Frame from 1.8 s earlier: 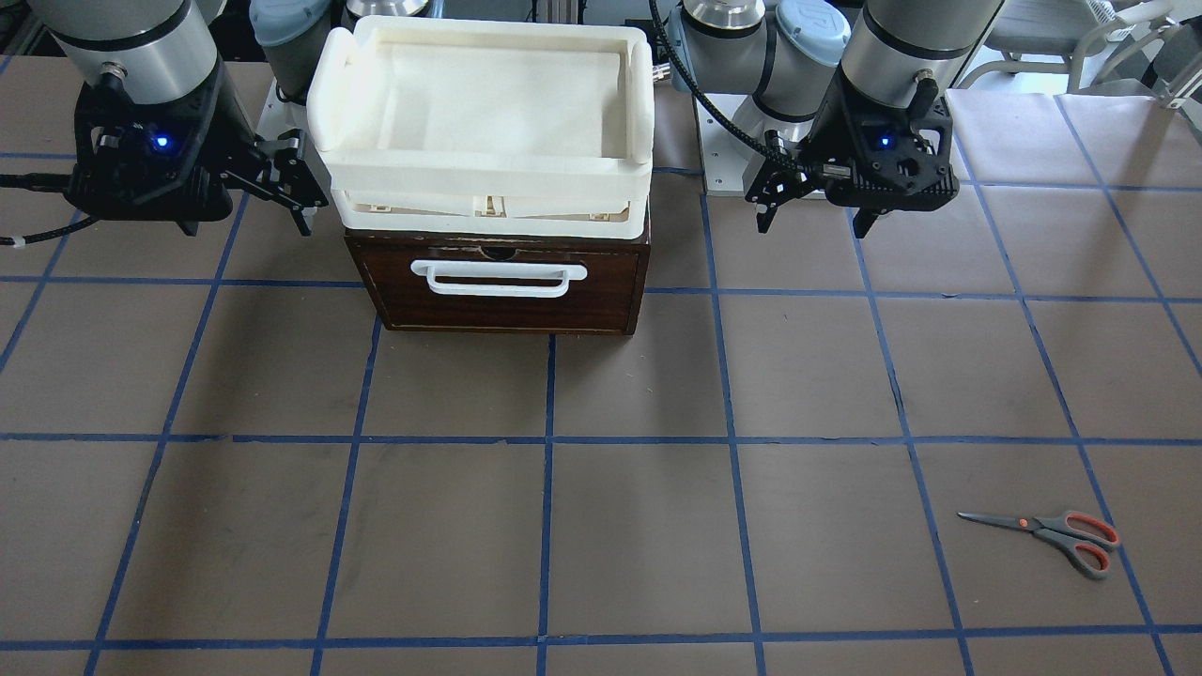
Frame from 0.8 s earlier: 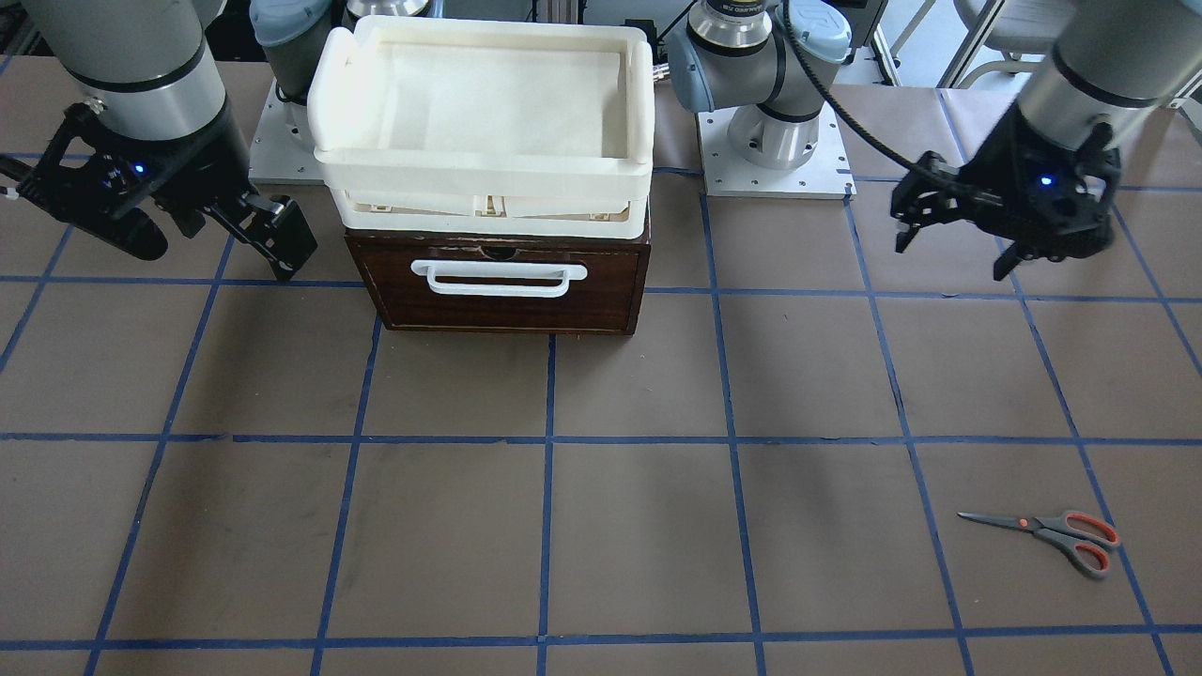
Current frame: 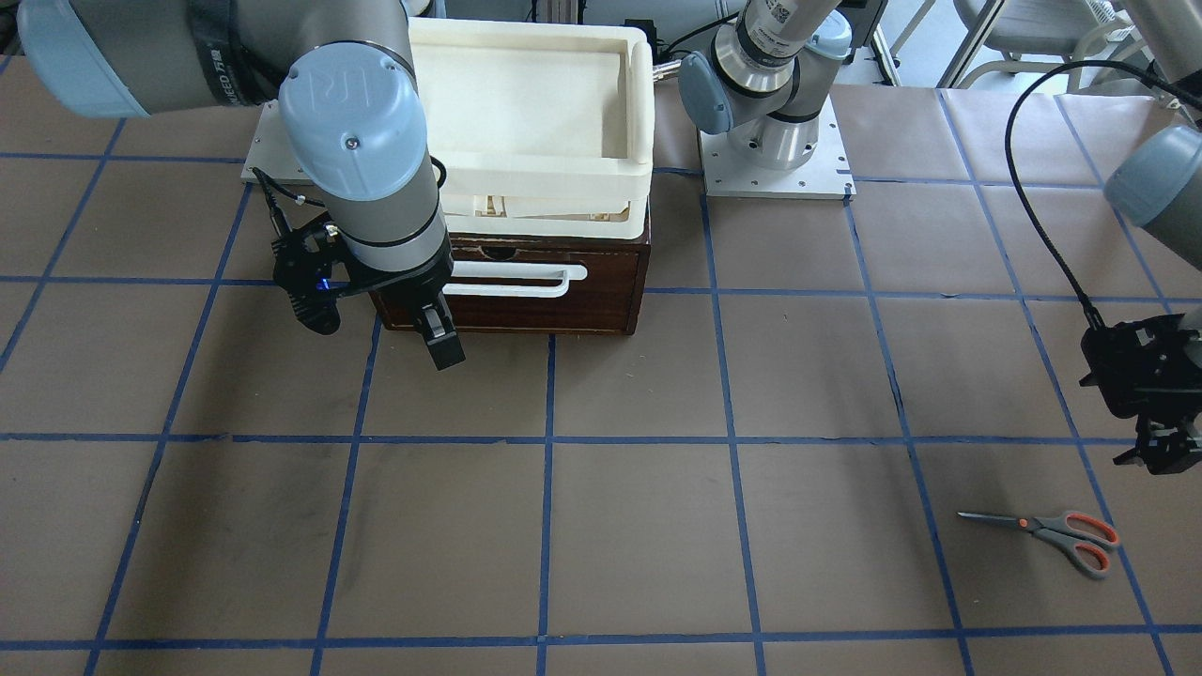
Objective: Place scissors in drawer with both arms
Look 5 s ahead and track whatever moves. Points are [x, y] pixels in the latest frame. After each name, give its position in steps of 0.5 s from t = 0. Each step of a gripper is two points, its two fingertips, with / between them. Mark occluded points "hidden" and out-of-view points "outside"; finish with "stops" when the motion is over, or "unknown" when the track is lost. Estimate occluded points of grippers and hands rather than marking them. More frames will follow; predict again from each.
scissors with orange-grey handles: [1055, 535] [1055, 535] [1055, 535] [1055, 535] [1055, 535] [1055, 535] [1055, 535] [1056, 533] [1057, 527] [1059, 521] [1065, 502]
robot's left gripper: [1119, 457]/[1085, 386] [1110, 525]/[1092, 454] [1085, 544]/[1081, 477] [1077, 546]/[1073, 488] [1066, 544]/[1060, 491] [1050, 544]/[1045, 500] [1047, 542]/[1042, 502] [1044, 542]/[1038, 503] [1041, 534]/[1038, 512] [1045, 532]/[1041, 509] [1054, 515]/[1050, 491]
robot's right gripper: [442, 347]/[412, 274] [490, 375]/[474, 302] [499, 379]/[492, 307] [494, 366]/[492, 293] [496, 357]/[495, 285] [496, 353]/[495, 281] [496, 351]/[495, 280] [495, 348]/[494, 277] [501, 345]/[500, 275] stops

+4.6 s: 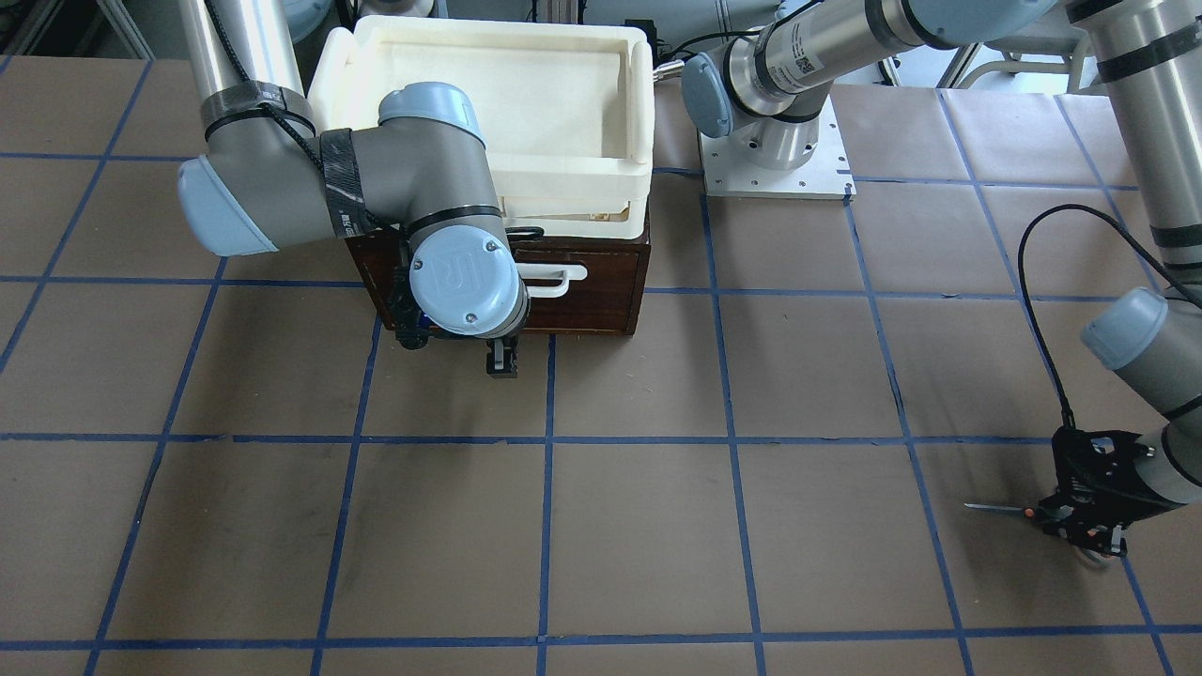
scissors with orange-grey handles: [1059, 520] [1066, 499] [1063, 472] [1053, 443] [1037, 411] [970, 352] [904, 294] [851, 261] [830, 252] stops
wooden drawer with white handle: [500, 274] [500, 274] [499, 277] [498, 283] [498, 288] [497, 297] [496, 305] [493, 316] [491, 324] stops
robot's left gripper: [1046, 530]/[1042, 507] [1055, 509]/[1051, 486] [1056, 481]/[1051, 456] [1052, 457]/[1047, 431] [1031, 428]/[1026, 402] [970, 372]/[967, 345] [893, 305]/[889, 278] [837, 271]/[832, 244] [818, 265]/[813, 238] stops
robot's right gripper: [505, 340]/[504, 271] [507, 343]/[503, 274] [513, 361]/[503, 292] [521, 387]/[504, 319] [519, 406]/[501, 337] [520, 425]/[502, 356] [517, 443]/[498, 373] [509, 460]/[490, 388] [501, 467]/[482, 395] [499, 482]/[481, 409] [495, 487]/[477, 413]

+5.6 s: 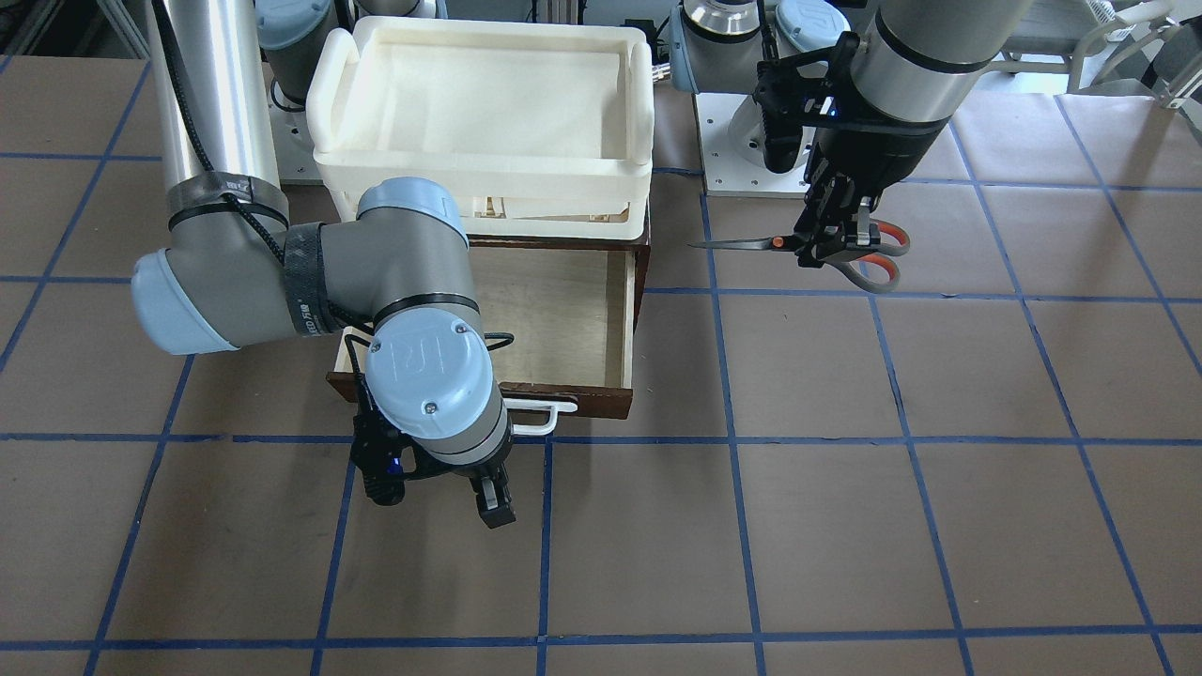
scissors with orange-grey handles: [819, 250] [813, 249] [808, 248] [787, 250] [710, 258] [638, 285] [574, 312] [548, 314] [535, 318] [534, 325] [534, 331]
robot's left gripper: [806, 264]/[802, 237] [806, 264]/[801, 237] [805, 264]/[801, 238] [783, 261]/[780, 234] [704, 270]/[702, 243] [622, 302]/[621, 275] [567, 323]/[567, 297] [540, 325]/[539, 300] [528, 324]/[527, 300] [526, 332]/[526, 308] [523, 343]/[523, 320]
robot's right gripper: [495, 490]/[477, 416] [496, 492]/[478, 418] [489, 470]/[467, 394] [450, 428]/[398, 362] [377, 377]/[293, 332] [335, 325]/[231, 312] [302, 279]/[195, 275] [296, 266]/[187, 265] stops

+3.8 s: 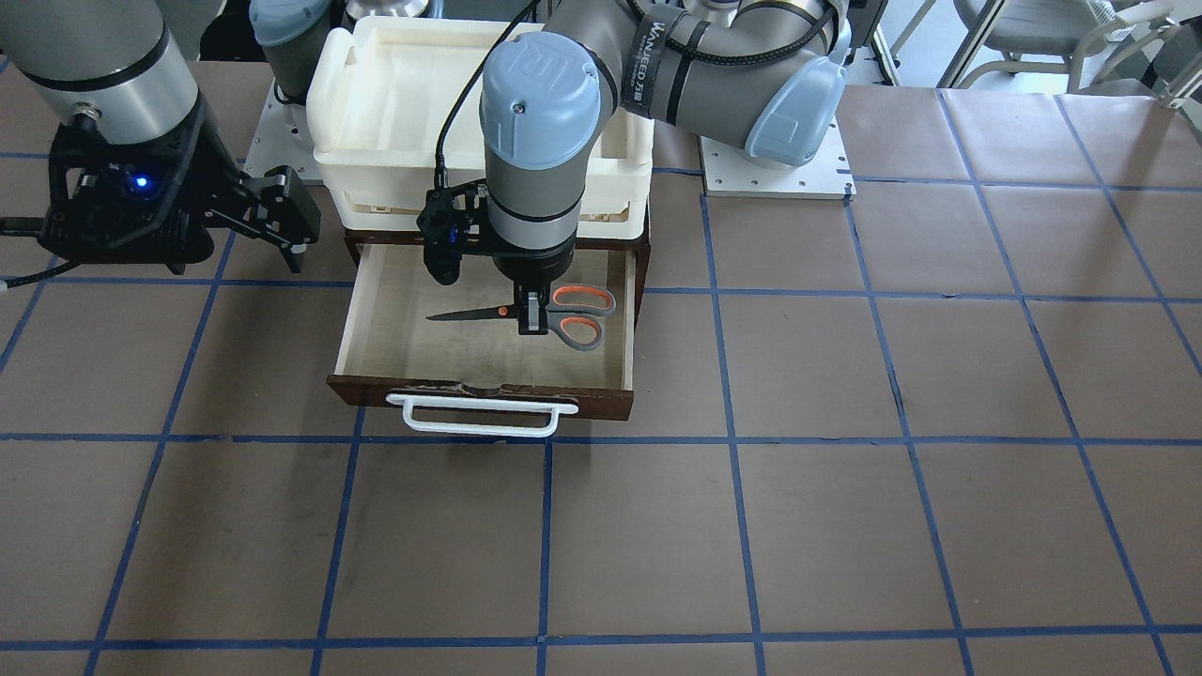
scissors with orange-grey handles: [535, 315] [535, 322] [534, 328] [533, 334] stops
robot's left gripper: [529, 325]/[528, 301] [529, 325]/[529, 302] [523, 341]/[522, 317] [526, 343]/[526, 319] [527, 342]/[527, 319] [527, 355]/[524, 297] [531, 320]/[525, 250] [660, 270]/[611, 202] [813, 234]/[718, 200] [866, 220]/[769, 206] [850, 212]/[763, 205]
robot's right gripper: [296, 265]/[188, 265] [297, 265]/[188, 265] [297, 264]/[189, 265] [300, 262]/[191, 266] [313, 261]/[207, 268] [318, 259]/[212, 267] stops

